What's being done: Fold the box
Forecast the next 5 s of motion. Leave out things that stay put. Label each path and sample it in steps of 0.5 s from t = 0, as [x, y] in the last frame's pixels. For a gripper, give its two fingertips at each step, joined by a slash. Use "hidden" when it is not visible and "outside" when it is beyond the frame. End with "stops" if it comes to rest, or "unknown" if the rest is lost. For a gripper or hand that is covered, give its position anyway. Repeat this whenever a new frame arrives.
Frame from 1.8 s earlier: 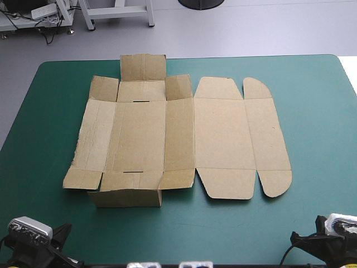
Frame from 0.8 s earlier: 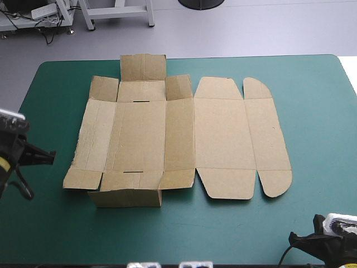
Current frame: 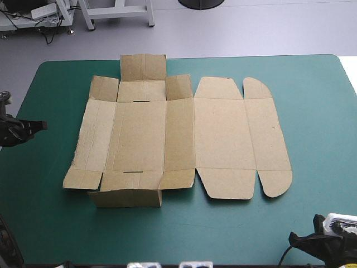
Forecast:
brown cardboard box: [180, 136] [180, 136] [180, 136] [180, 136] [180, 136] [179, 136] [179, 136] [179, 137] [183, 138] [198, 151] [197, 160]
left gripper: [28, 131]/[33, 137] [58, 138]/[38, 147] [56, 149]/[45, 155] [70, 148]/[58, 156] [85, 146]/[72, 155] [93, 146]/[81, 153] [96, 148]/[86, 152] [100, 149]/[91, 151] [105, 134]/[100, 133] [117, 124]/[114, 121] [136, 119]/[133, 115]

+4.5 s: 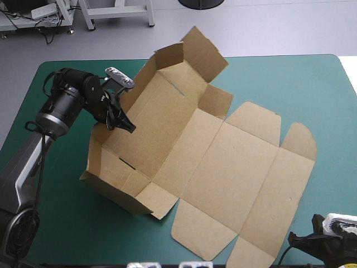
brown cardboard box: [199, 151] [197, 159] [200, 169] [203, 179] [202, 180] [202, 179] [201, 179] [201, 179] [200, 179] stops
left gripper: [115, 124]/[112, 122] [134, 119]/[132, 115] [151, 125]/[150, 121] [168, 132]/[167, 126] [168, 133]/[168, 127] [168, 132]/[168, 126] [168, 132]/[168, 126] [168, 131]/[168, 126] [169, 131]/[168, 126] [170, 131]/[169, 126] [172, 130]/[172, 125]
right gripper: [314, 215]/[319, 215] [313, 215]/[318, 215] [317, 213]/[322, 212] [322, 210]/[327, 210] [323, 169]/[327, 166] [323, 90]/[325, 92] [307, 84]/[309, 87] [289, 95]/[290, 98] [274, 105]/[275, 107] [273, 106]/[274, 108] [276, 106]/[278, 108]

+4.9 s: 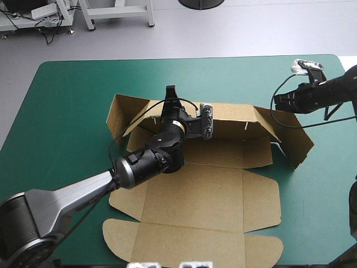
brown cardboard box: [199, 181] [196, 180] [194, 179] [194, 179] [190, 180] [187, 180] stops
left gripper: [172, 131]/[172, 126] [171, 128]/[171, 122] [169, 125]/[169, 119] [169, 125]/[169, 119] [168, 125]/[168, 119] [168, 125]/[168, 119] [168, 125]/[168, 119] [168, 125]/[168, 119] [168, 125]/[168, 119] [167, 124]/[167, 119] [165, 124]/[165, 118]
right gripper: [275, 106]/[276, 108] [282, 105]/[283, 108] [286, 104]/[288, 107] [281, 102]/[283, 104] [273, 111]/[275, 113] [264, 128]/[265, 130] [260, 131]/[261, 134] [249, 137]/[251, 139] [242, 141]/[244, 143] [237, 138]/[238, 140] [233, 129]/[234, 132]

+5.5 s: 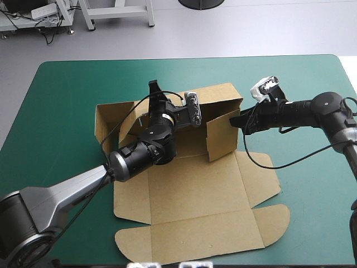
brown cardboard box: [189, 174] [194, 170] [195, 168] [196, 164] [196, 162] [196, 160] [194, 161] [198, 167] [208, 177] [210, 175] [207, 172]
left gripper: [164, 123]/[163, 117] [164, 123]/[163, 117] [164, 123]/[163, 117] [162, 123]/[162, 116] [164, 125]/[161, 112] [166, 127]/[161, 107] [179, 120]/[168, 97] [131, 110]/[132, 96] [34, 100]/[65, 104] [16, 104]/[52, 112] [22, 102]/[57, 107]
right gripper: [230, 119]/[231, 123] [230, 117]/[231, 120] [229, 115]/[231, 118] [223, 108]/[224, 111] [220, 103]/[222, 106] [218, 98]/[220, 100] [220, 97]/[222, 99] [229, 100]/[232, 102] [242, 106]/[245, 108] [237, 101]/[240, 102] [236, 101]/[239, 103]

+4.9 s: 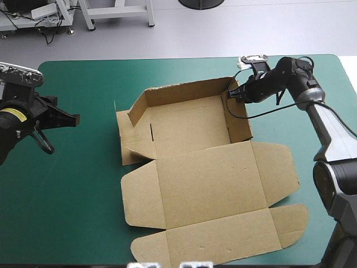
brown cardboard box: [208, 173] [205, 170] [205, 170] [205, 170] [205, 170] [205, 175] [202, 119] [225, 103] [225, 113] [231, 122] [237, 132]
left gripper: [21, 102]/[56, 108] [24, 102]/[59, 107] [25, 102]/[60, 106] [25, 101]/[60, 105] [25, 98]/[59, 101] [25, 98]/[59, 101] [50, 61]/[54, 63] [71, 56]/[76, 59] [116, 70]/[121, 82] [127, 80]/[134, 90] [139, 90]/[146, 98]
right gripper: [236, 99]/[239, 100] [235, 106]/[238, 108] [235, 95]/[238, 96] [236, 89]/[241, 89] [238, 108]/[252, 108] [230, 121]/[238, 119] [252, 68]/[258, 68] [299, 49]/[305, 50] [300, 57]/[307, 59] [298, 67]/[305, 69] [296, 78]/[303, 79]

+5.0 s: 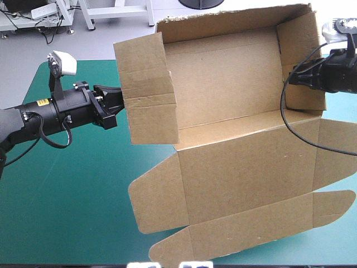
brown cardboard box: [238, 132] [239, 133] [239, 132] [238, 133] [234, 133] [222, 136] [210, 139] [198, 143] [193, 161] [192, 183] [189, 188]
left gripper: [140, 90]/[147, 99] [143, 97]/[152, 105] [144, 93]/[153, 104] [144, 89]/[151, 100] [143, 87]/[148, 99] [136, 88]/[143, 96] [130, 89]/[138, 94] [127, 91]/[134, 93] [124, 108]/[130, 110] [128, 130]/[133, 132] [128, 135]/[134, 137]
right gripper: [296, 79]/[303, 80] [295, 78]/[301, 79] [294, 78]/[300, 79] [293, 77]/[300, 78] [289, 77]/[296, 78] [272, 76]/[279, 77] [255, 75]/[262, 76] [241, 82]/[248, 83] [233, 105]/[239, 105] [228, 132]/[233, 131] [222, 137]/[227, 137]

